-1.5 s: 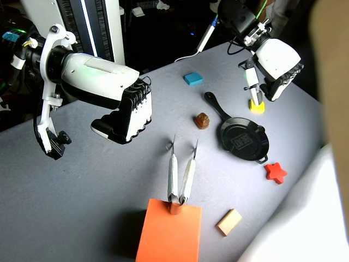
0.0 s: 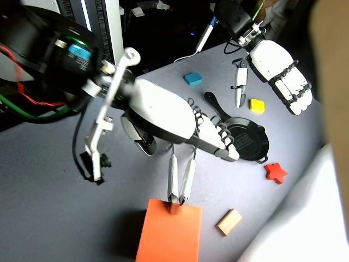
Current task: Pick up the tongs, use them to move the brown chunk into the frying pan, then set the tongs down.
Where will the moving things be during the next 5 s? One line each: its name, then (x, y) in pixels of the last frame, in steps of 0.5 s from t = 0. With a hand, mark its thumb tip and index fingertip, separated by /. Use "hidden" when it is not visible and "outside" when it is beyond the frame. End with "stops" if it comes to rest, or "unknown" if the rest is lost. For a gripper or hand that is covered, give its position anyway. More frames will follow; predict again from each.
white-handled metal tongs: (182, 174) (182, 174) (182, 174) (182, 174) (182, 174) (181, 174) (180, 173) (180, 165) (178, 149) (175, 132) (174, 118)
left robot hand: (151, 153)/(236, 152) (154, 161)/(230, 168) (156, 169)/(224, 184) (156, 175)/(222, 191) (158, 181)/(221, 195) (161, 184)/(216, 195) (164, 184)/(205, 191) (165, 179)/(206, 188) (164, 159)/(200, 170) (163, 140)/(195, 152) (163, 124)/(191, 137)
right robot hand: (239, 107)/(294, 114) (236, 108)/(289, 115) (233, 108)/(284, 117) (231, 108)/(281, 117) (230, 108)/(280, 117) (231, 108)/(280, 117) (231, 108)/(280, 117) (232, 107)/(282, 116) (241, 104)/(291, 110) (249, 102)/(301, 105) (257, 98)/(309, 100)

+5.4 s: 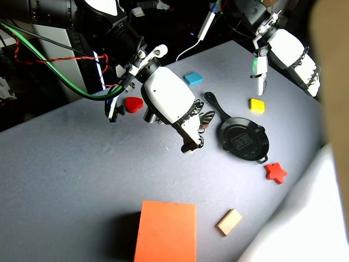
white-handled metal tongs: (178, 116) (184, 114) (184, 118) (183, 120) (182, 121) (180, 119) (186, 118) (196, 118) (206, 118) (213, 124) (219, 128)
brown chunk: (202, 121) (202, 121) (202, 121) (202, 121) (202, 121) (203, 121) (210, 121) (220, 122) (231, 123) (236, 128) hidden
left robot hand: (167, 121)/(194, 135) (174, 117)/(198, 130) (174, 122)/(196, 134) (174, 123)/(195, 135) (174, 124)/(190, 136) (174, 122)/(183, 133) (180, 121)/(186, 132) (190, 121)/(196, 132) (200, 120)/(206, 132) (207, 125)/(213, 136) (208, 132)/(221, 141)

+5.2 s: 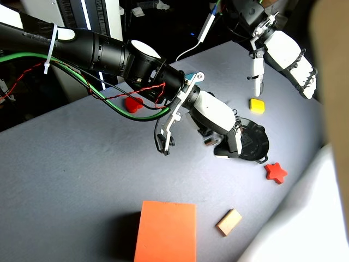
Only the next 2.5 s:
white-handled metal tongs: (221, 129) (214, 121) (189, 138) (176, 152) (182, 160) (188, 167)
left robot hand: (207, 134)/(225, 142) (201, 129)/(221, 138) (175, 150)/(197, 155) (158, 161)/(181, 165) (153, 156)/(177, 165) (148, 151)/(173, 165)
right robot hand: (257, 96)/(306, 98) (257, 96)/(306, 98) (235, 103)/(283, 113) (220, 106)/(266, 122) (218, 106)/(261, 123) (216, 106)/(255, 125)

